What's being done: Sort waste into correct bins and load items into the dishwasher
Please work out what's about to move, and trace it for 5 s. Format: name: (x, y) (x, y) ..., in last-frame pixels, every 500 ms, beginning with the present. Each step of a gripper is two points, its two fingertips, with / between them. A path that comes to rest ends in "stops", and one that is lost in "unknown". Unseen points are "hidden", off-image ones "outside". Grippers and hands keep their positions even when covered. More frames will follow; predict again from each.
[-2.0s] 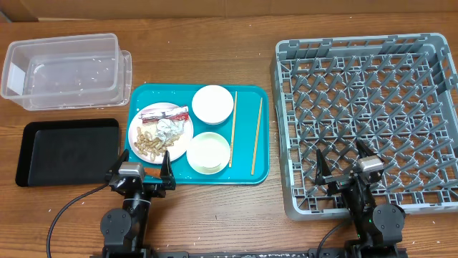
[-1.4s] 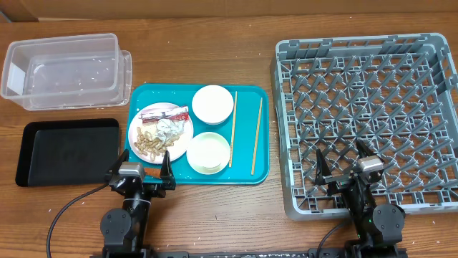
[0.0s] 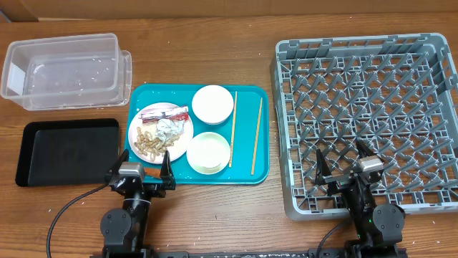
crumpled white napkin: (169, 129) (169, 129) (169, 129) (169, 129) (169, 129) (169, 129) (167, 124) (152, 95) (123, 66) hidden (68, 90)
robot's left gripper: (129, 151)/(167, 152) (130, 151)/(167, 153) (123, 154)/(162, 153) (124, 138)/(163, 135) (138, 126)/(172, 121) (153, 133)/(174, 129) (164, 132)/(164, 132) (143, 101)/(143, 101) (85, 67)/(85, 67) (75, 78)/(95, 68) (143, 98)/(170, 103)
robot's right gripper: (319, 150)/(357, 141) (320, 149)/(358, 141) (335, 140)/(375, 139) (331, 130)/(370, 132) (328, 131)/(366, 133) stops

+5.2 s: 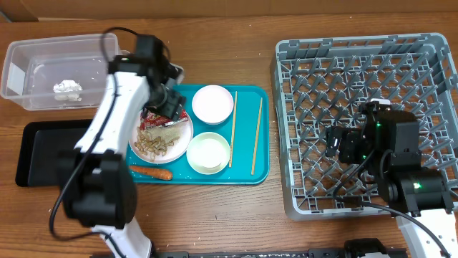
red wrapper: (164, 118) (164, 118) hidden hidden hidden hidden hidden (91, 72) stops
white cup: (208, 151) (208, 151) (208, 151) (208, 151) (208, 151) (208, 151) (208, 151) (208, 151) (217, 130) (226, 110) (249, 111)
robot's left gripper: (154, 106)/(179, 116) (160, 118)/(174, 127) (166, 120)/(166, 120) (157, 102)/(157, 102) (97, 59)/(98, 59) (81, 59)/(100, 57) (142, 102)/(162, 101) (187, 140)/(205, 142) (199, 156)/(199, 156) (214, 110)/(214, 110) (243, 104)/(243, 103)
robot's right gripper: (328, 131)/(366, 134) (328, 131)/(366, 134) (328, 133)/(366, 136) (328, 133)/(366, 136) (328, 133)/(366, 136) (328, 133)/(366, 136) (328, 133)/(366, 136) (328, 133)/(366, 136) (328, 133)/(366, 136) (320, 117)/(355, 118) (288, 132)/(292, 111)

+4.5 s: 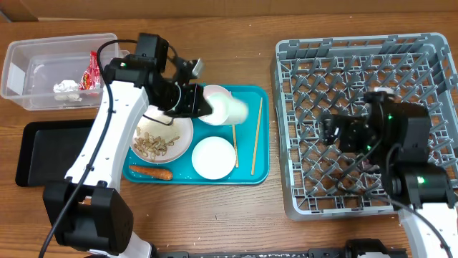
white cup: (226, 110) (249, 111) (272, 112) (290, 112) (300, 110) (316, 114) (358, 139) (400, 163) (412, 165) stops
robot's left gripper: (214, 110)/(214, 110) (243, 104)/(243, 103) (267, 110)/(267, 110) (274, 116)/(274, 116) (265, 119)/(271, 118) (168, 106)/(181, 103) (145, 109)/(161, 106) (143, 110)/(161, 106) (141, 113)/(162, 108) (134, 118)/(158, 112) (132, 119)/(157, 113)
robot's right gripper: (320, 117)/(355, 118) (288, 132)/(292, 111) (291, 136)/(290, 112) (291, 132)/(290, 111) (290, 125)/(291, 111) (326, 115)/(342, 118) (414, 147)/(434, 164) (412, 154)/(435, 177) (398, 128)/(421, 149) (286, 119)/(311, 116) (230, 151)/(248, 144)

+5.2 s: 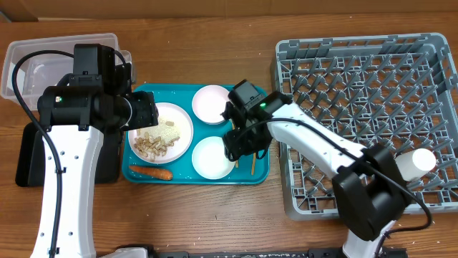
white bowl: (213, 158) (214, 160) (231, 133) (315, 78) hidden (427, 68) hidden hidden hidden (382, 85) (382, 85)
robot's right gripper: (228, 156)/(243, 150) (232, 155)/(238, 152) (239, 155)/(240, 155) (343, 63)/(343, 63) outside (431, 84)/(431, 84) (384, 93)/(405, 96) (268, 66)/(294, 65) (224, 101)/(244, 99) (234, 104)/(234, 104) (288, 59)/(288, 59)

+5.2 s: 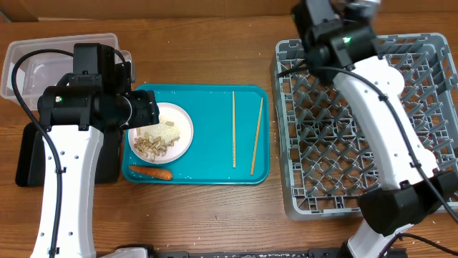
pink bowl: hidden (391, 65) (359, 72) (352, 68) (357, 67) (360, 67) (360, 67) (359, 66) (394, 63) (376, 72) (358, 82)
robot's right gripper: (376, 50)/(376, 50) (394, 78)/(395, 78) (363, 86)/(364, 86) (330, 105)/(344, 107) (339, 91)/(355, 96) (387, 63)/(401, 74) (371, 73)/(384, 83) (375, 82)/(375, 82) (421, 66)/(421, 66) (390, 88)/(390, 88) (363, 94)/(368, 95)

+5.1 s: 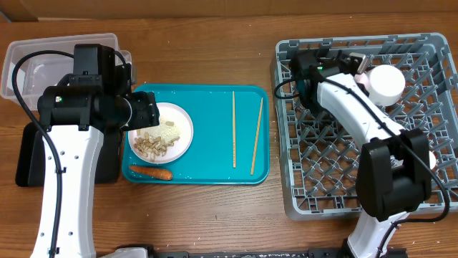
pink bowl: (354, 84) hidden hidden (335, 97) (335, 97) (335, 97) (335, 97) hidden hidden (335, 97) (335, 97)
wooden chopstick: (257, 136) (257, 136) (257, 136) (257, 136) (256, 136) (255, 136) (277, 118) (303, 129) (298, 135) stops
robot's right gripper: (359, 97)/(367, 98) (339, 115)/(360, 119) (276, 100)/(304, 102) (243, 133)/(267, 133) (245, 147)/(265, 148) (255, 150)/(256, 150) (278, 119)/(278, 119) (304, 139)/(305, 139) (295, 132)/(310, 132) (241, 120)/(258, 118) (229, 143)/(245, 140)

